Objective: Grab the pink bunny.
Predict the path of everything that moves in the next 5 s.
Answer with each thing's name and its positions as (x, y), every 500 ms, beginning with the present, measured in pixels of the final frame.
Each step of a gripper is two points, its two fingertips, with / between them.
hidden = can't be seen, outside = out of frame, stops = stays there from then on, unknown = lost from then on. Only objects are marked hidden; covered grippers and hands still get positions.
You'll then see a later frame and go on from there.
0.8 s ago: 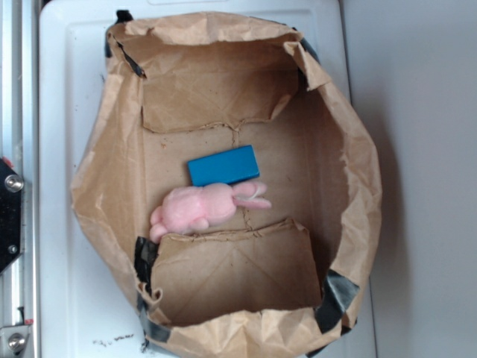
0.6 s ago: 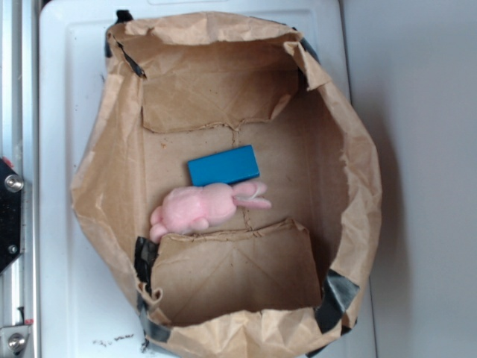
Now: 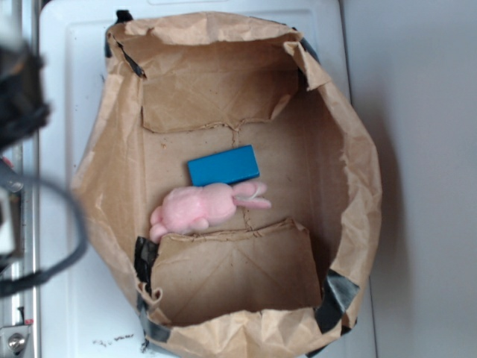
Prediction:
pink plush bunny: (204, 208) (204, 208) hidden hidden hidden (204, 208) (200, 198) (198, 198) (203, 196) (205, 200) (203, 201)
robot's right gripper: outside/(2, 219) (132, 31)/(151, 129) (220, 145)/(228, 227) (213, 166)/(221, 240) (213, 167)/(222, 241) (233, 173)/(242, 239) (212, 122)/(228, 189) (191, 130)/(207, 195) (215, 133)/(229, 199) (221, 144)/(233, 208) (206, 173)/(212, 240)

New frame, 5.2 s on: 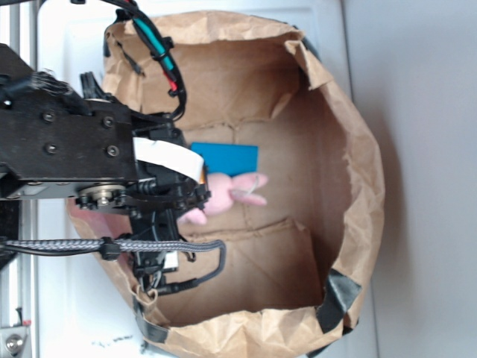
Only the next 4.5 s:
pink plush bunny: (203, 197) (203, 197) (204, 197) (207, 198) (208, 198) (207, 201) (185, 206) (162, 207) (243, 155) (237, 163)
robot's right gripper: (200, 167)/(206, 237) (194, 169)/(202, 239) (210, 183)/(217, 250) (221, 184)/(228, 248) (209, 187)/(217, 249) (186, 212)/(193, 257) (172, 219)/(177, 254) (158, 196)/(165, 236) (238, 129)/(248, 168) (239, 135)/(248, 177)

